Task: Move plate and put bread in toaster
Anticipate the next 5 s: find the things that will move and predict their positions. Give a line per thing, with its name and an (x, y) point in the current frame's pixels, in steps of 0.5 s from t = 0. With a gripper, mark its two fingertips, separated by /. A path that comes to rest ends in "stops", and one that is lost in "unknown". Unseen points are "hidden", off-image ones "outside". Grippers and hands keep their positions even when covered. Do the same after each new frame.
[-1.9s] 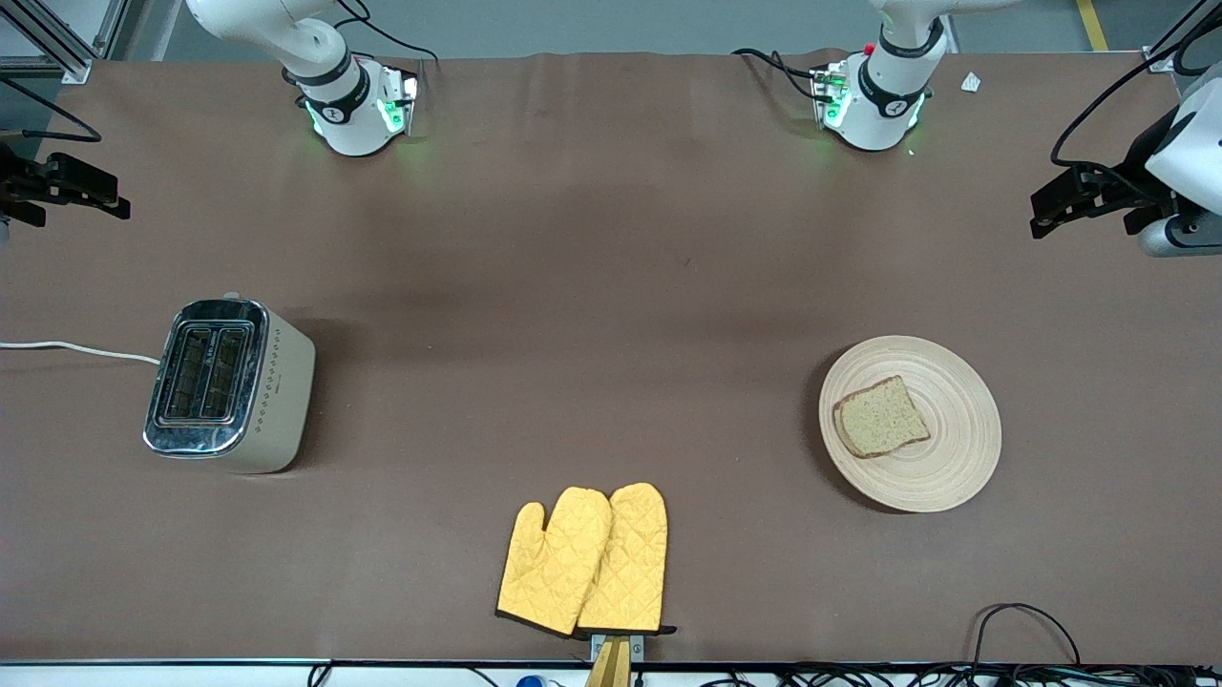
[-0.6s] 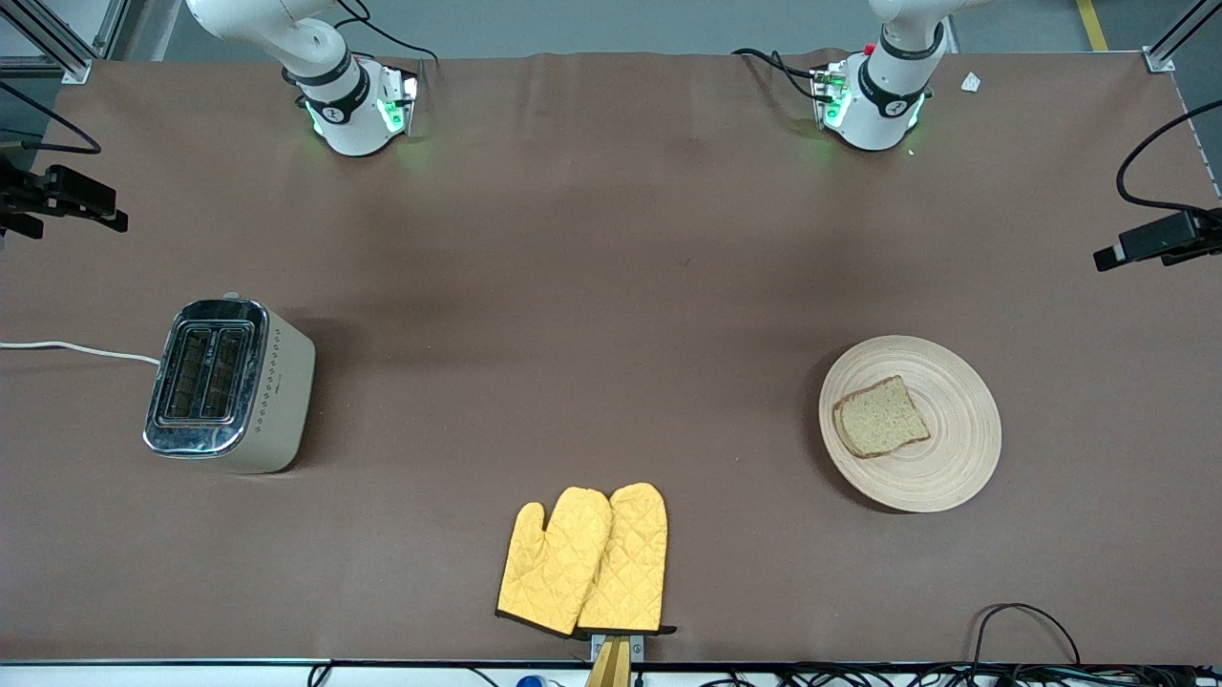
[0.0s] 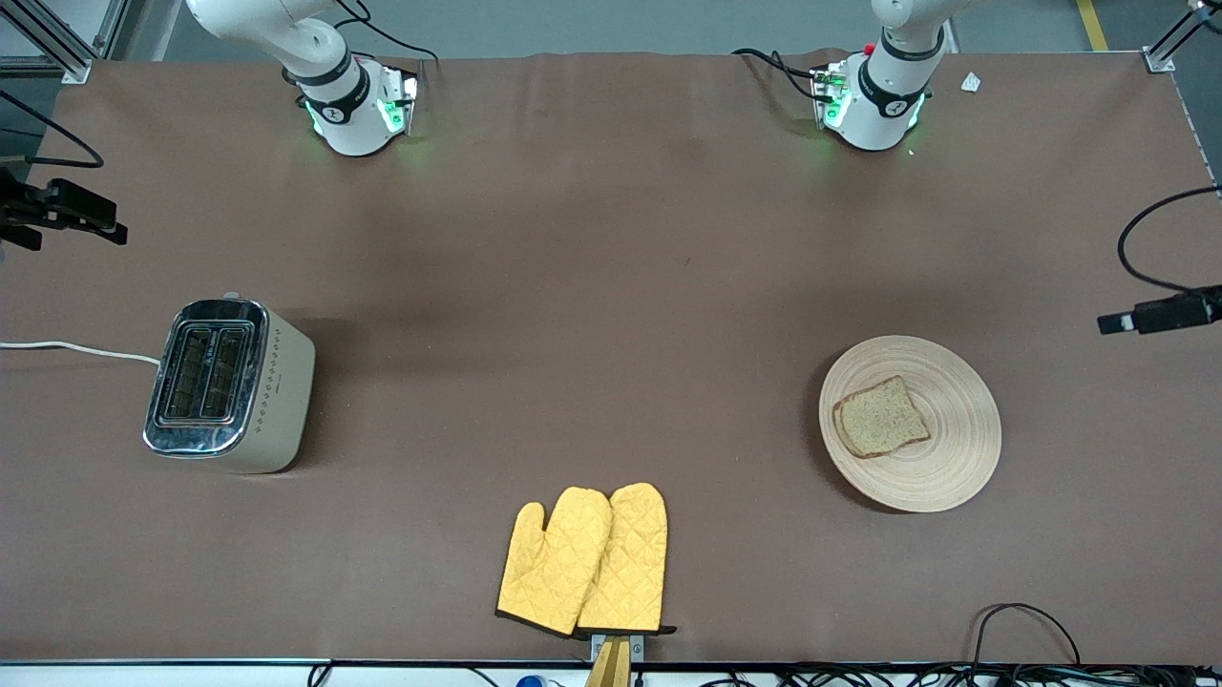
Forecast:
round wooden plate: (911, 424) (911, 424) (911, 424) (911, 424) (911, 424) (911, 424) (911, 424) (911, 424) (906, 425) (890, 429) (856, 431)
slice of bread: (880, 418) (880, 418) (880, 418) (880, 418) (880, 418) (880, 418) (880, 418) (880, 418) (876, 419) (859, 421) (825, 421)
robot's left gripper: (1102, 325)/(1136, 313) (1083, 372)/(1098, 367) (1035, 394)/(1036, 400) (1004, 406)/(1003, 410) (995, 405)/(994, 410) (1006, 412)/(1007, 415) (1001, 420)/(1006, 426) (987, 423)/(992, 429) (980, 425)/(981, 427) (979, 430)/(979, 431) (936, 444)/(936, 446)
robot's right gripper: (43, 243)/(122, 237) (30, 232)/(110, 228) (53, 213)/(128, 211) (99, 210)/(175, 209) (119, 206)/(196, 206) stops

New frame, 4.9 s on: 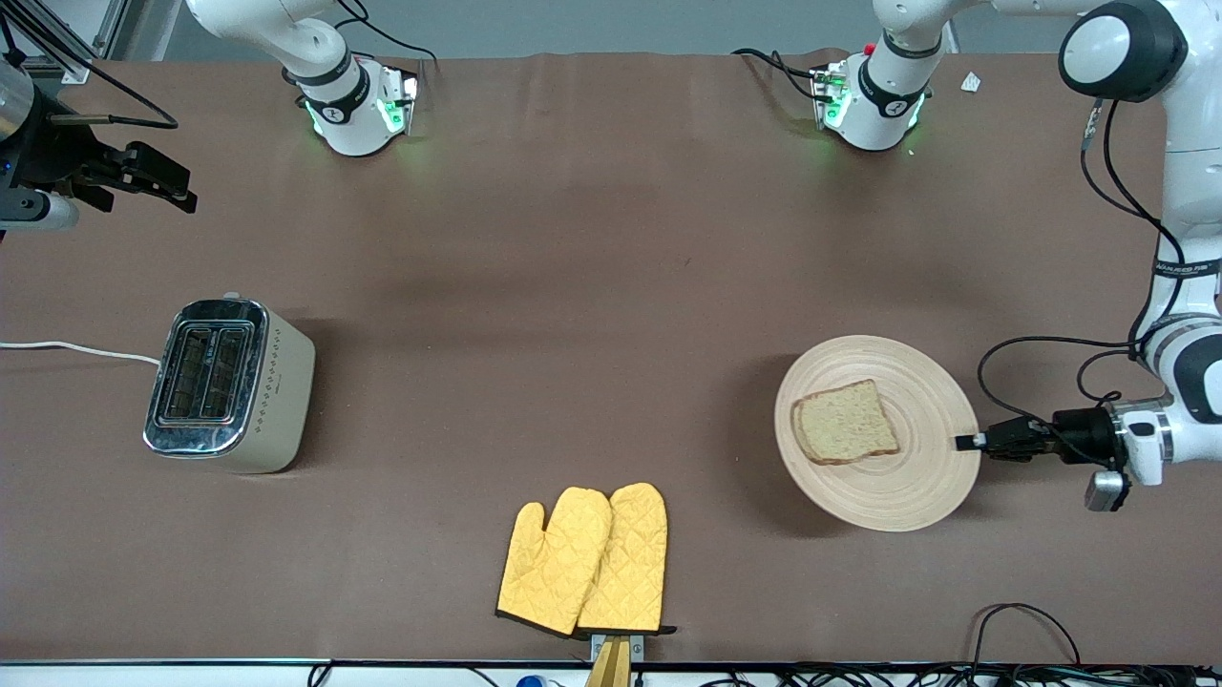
round wooden plate: (876, 433) (767, 422) (663, 404) (619, 383) (609, 367) stops
slice of bread: (846, 424) (735, 411) (634, 394) (593, 372) (585, 356) stops
robot's left gripper: (955, 445)/(955, 446) (842, 442)/(843, 444) (730, 428)/(732, 430) (682, 399)/(685, 401) (671, 387)/(677, 393) (719, 425)/(741, 442) (827, 446)/(865, 457) (894, 392)/(953, 399) (1009, 305)/(1079, 309) (1070, 259)/(1160, 255) (1062, 240)/(1151, 235)
robot's right gripper: (114, 204)/(191, 205) (114, 204)/(191, 205) (115, 202)/(191, 203) (117, 199)/(194, 199) (178, 223)/(248, 225) (323, 294)/(382, 297) (462, 325)/(516, 330) (493, 347)/(539, 354) (517, 359)/(556, 364) (530, 355)/(564, 360) (533, 356)/(565, 361)

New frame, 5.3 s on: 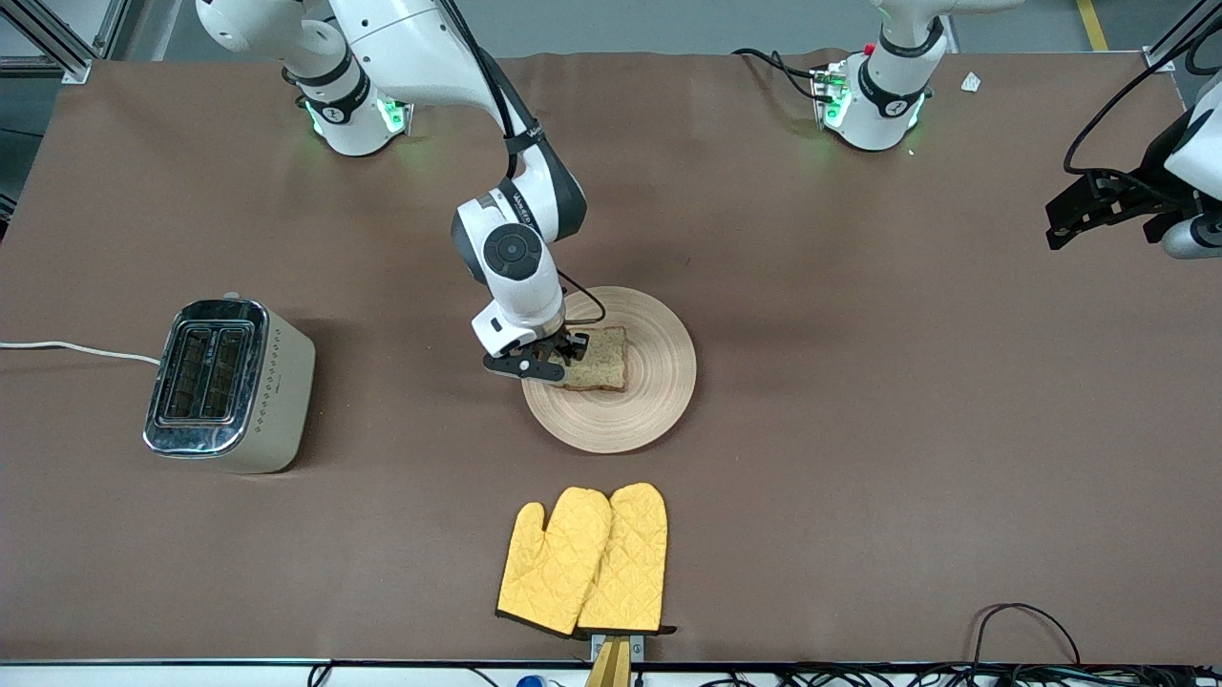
slice of bread: (586, 359) (586, 359) (587, 359) (588, 358) (559, 350) (449, 325) (327, 327) (223, 371) (173, 378) (169, 371) (178, 361)
robot's right gripper: (537, 355)/(567, 360) (541, 357)/(568, 362) (545, 359)/(563, 362) (553, 360)/(556, 361) (541, 346)/(543, 346) (435, 312)/(438, 312) (277, 322)/(280, 322) (161, 355)/(165, 355) (124, 385)/(128, 386) (151, 364)/(154, 364) (160, 351)/(163, 351)

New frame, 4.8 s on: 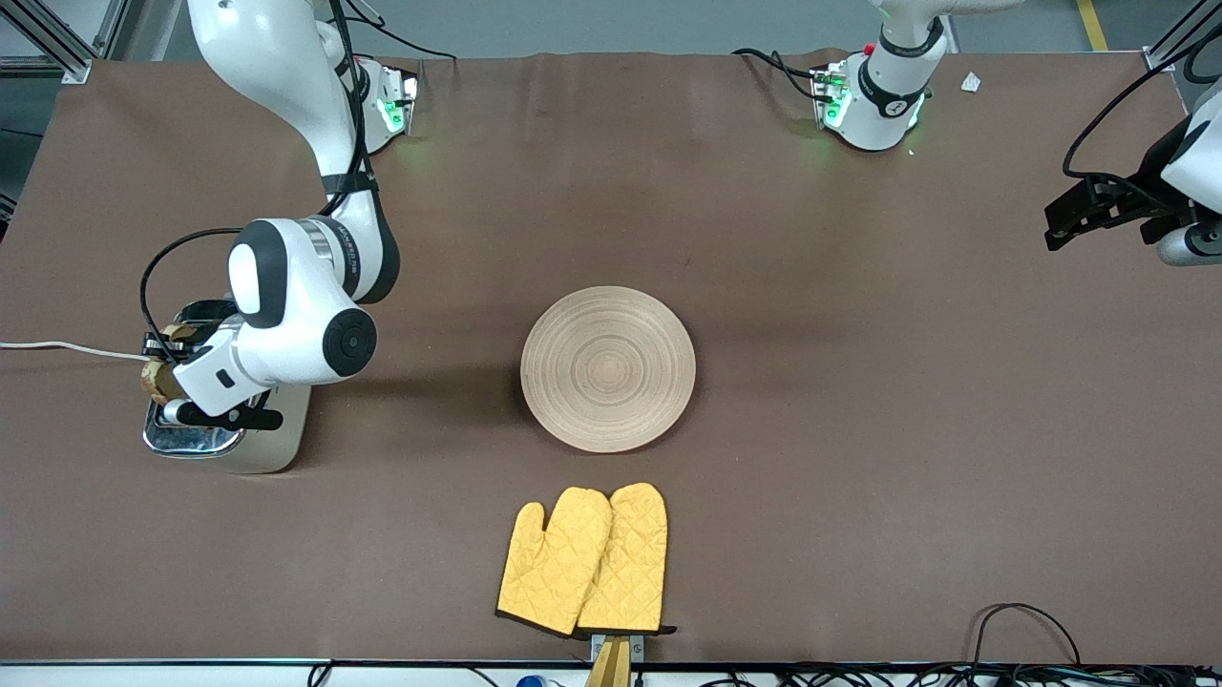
slice of bread: (176, 365) (181, 353) (184, 361) (186, 370) hidden hidden (210, 376) stops
robot's right gripper: (158, 354)/(161, 355) (163, 341)/(166, 342) (165, 338)/(169, 339) (155, 373)/(158, 373) (172, 376)/(175, 376) (212, 371)/(259, 379) (171, 322)/(251, 339) (55, 257)/(139, 269) (27, 231)/(107, 233) (44, 215)/(123, 213) (54, 213)/(134, 209)

